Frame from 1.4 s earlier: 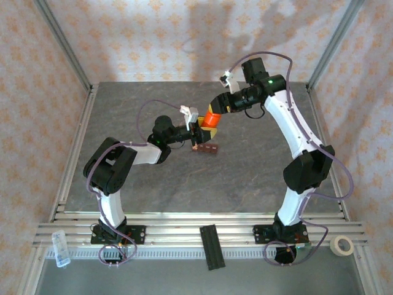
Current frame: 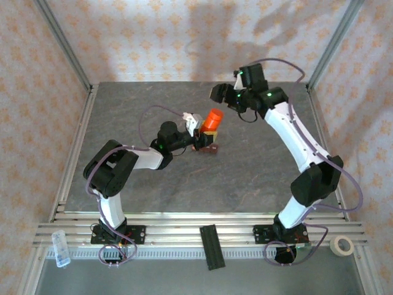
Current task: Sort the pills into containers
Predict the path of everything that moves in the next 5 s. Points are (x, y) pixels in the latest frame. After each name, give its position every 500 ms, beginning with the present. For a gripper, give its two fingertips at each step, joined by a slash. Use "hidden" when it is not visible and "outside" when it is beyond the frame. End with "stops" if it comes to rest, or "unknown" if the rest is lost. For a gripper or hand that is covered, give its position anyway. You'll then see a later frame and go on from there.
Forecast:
robot's left gripper: (211, 125)/(216, 132) (213, 122)/(217, 129) (214, 123)/(217, 130) (214, 124)/(217, 131) (207, 128)/(213, 134) (209, 123)/(215, 130) (211, 120)/(215, 128) (213, 122)/(216, 129) (213, 122)/(216, 129) (208, 123)/(213, 129) (203, 127)/(210, 133)
robot's right gripper: (213, 97)/(227, 103) (217, 101)/(229, 101) (212, 110)/(222, 109) (212, 110)/(218, 110) (208, 113)/(215, 115) (209, 100)/(223, 105) (212, 106)/(224, 105) (210, 111)/(220, 110) (211, 111)/(218, 110) (208, 112)/(214, 113) (206, 119)/(212, 120)

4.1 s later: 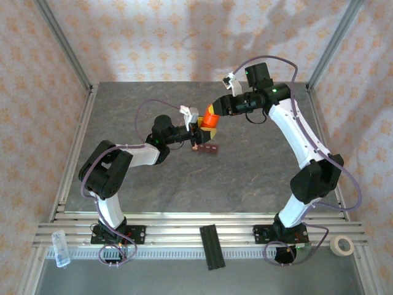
orange pill bottle: (211, 119) (206, 123) (205, 121) (208, 117) (207, 112) (208, 114) (208, 115) (207, 117) (222, 116) (243, 130) (245, 132)
robot's left gripper: (213, 122)/(216, 129) (206, 126)/(212, 131) (203, 126)/(210, 131) (210, 123)/(216, 130) (211, 117)/(214, 124) (212, 118)/(215, 125) (211, 119)/(215, 126) (208, 119)/(214, 125) (197, 123)/(209, 136) (187, 121)/(203, 133) (178, 121)/(196, 133)
robot's right gripper: (211, 111)/(218, 110) (207, 115)/(214, 116) (206, 117)/(213, 119) (216, 103)/(228, 107) (210, 105)/(222, 105) (203, 108)/(212, 108) (204, 108)/(212, 109) (205, 108)/(213, 109) (221, 106)/(230, 108) (242, 120)/(252, 122) (246, 129)/(255, 131)

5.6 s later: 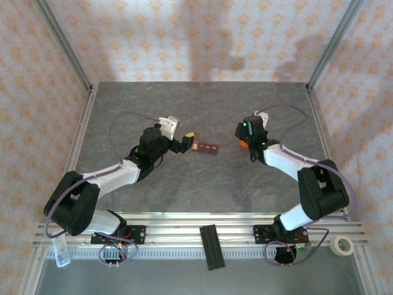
robot's left gripper: (172, 123)/(191, 133) (165, 114)/(186, 122) (160, 108)/(183, 114) (161, 109)/(183, 115) (177, 108)/(184, 110) (187, 111)/(187, 111) (190, 115)/(191, 115) (193, 115)/(193, 116) (195, 119)/(195, 119) (195, 126)/(195, 126) (196, 129)/(196, 129)
robot's right gripper: (243, 127)/(257, 131) (235, 99)/(250, 104) (210, 117)/(224, 119) (208, 129)/(221, 130) (209, 135)/(223, 136) (208, 142)/(221, 142) (210, 145)/(223, 144) stops

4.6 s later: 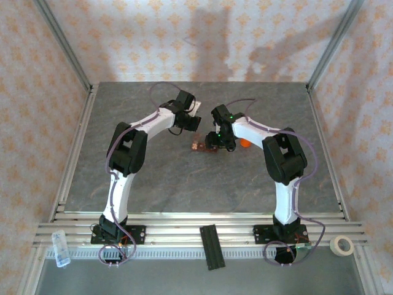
robot's left gripper: (195, 126)/(196, 126) (196, 130)/(196, 130) (196, 133)/(196, 133) (197, 134)/(197, 134) (196, 141)/(196, 141) (193, 147)/(194, 147) (194, 148)/(194, 148) (194, 147)/(194, 147) (194, 129)/(195, 129) (169, 122)/(175, 123) (141, 112)/(165, 114)
robot's right gripper: (209, 147)/(222, 148) (209, 147)/(222, 147) (209, 147)/(221, 147) (209, 147)/(221, 147) (208, 147)/(221, 147) (208, 147)/(221, 147) (208, 147)/(220, 147) (208, 147)/(220, 147) (208, 147)/(220, 147) (208, 138)/(221, 139) (234, 99)/(251, 103)

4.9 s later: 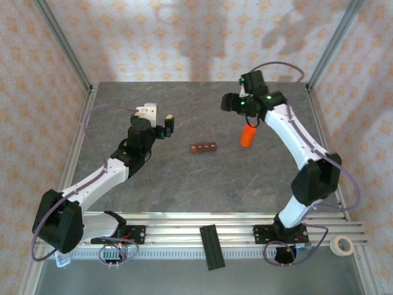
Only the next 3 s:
robot's left gripper: (145, 113)/(168, 116) (123, 115)/(148, 114) (110, 130)/(134, 127) (116, 139)/(139, 137) (119, 139)/(141, 138) (118, 135)/(139, 134) (119, 136)/(140, 134)
robot's right gripper: (225, 105)/(241, 108) (263, 98)/(284, 108) (281, 116)/(301, 128) (278, 133)/(299, 142) (271, 134)/(292, 142) (269, 134)/(289, 141) (268, 134)/(289, 141)

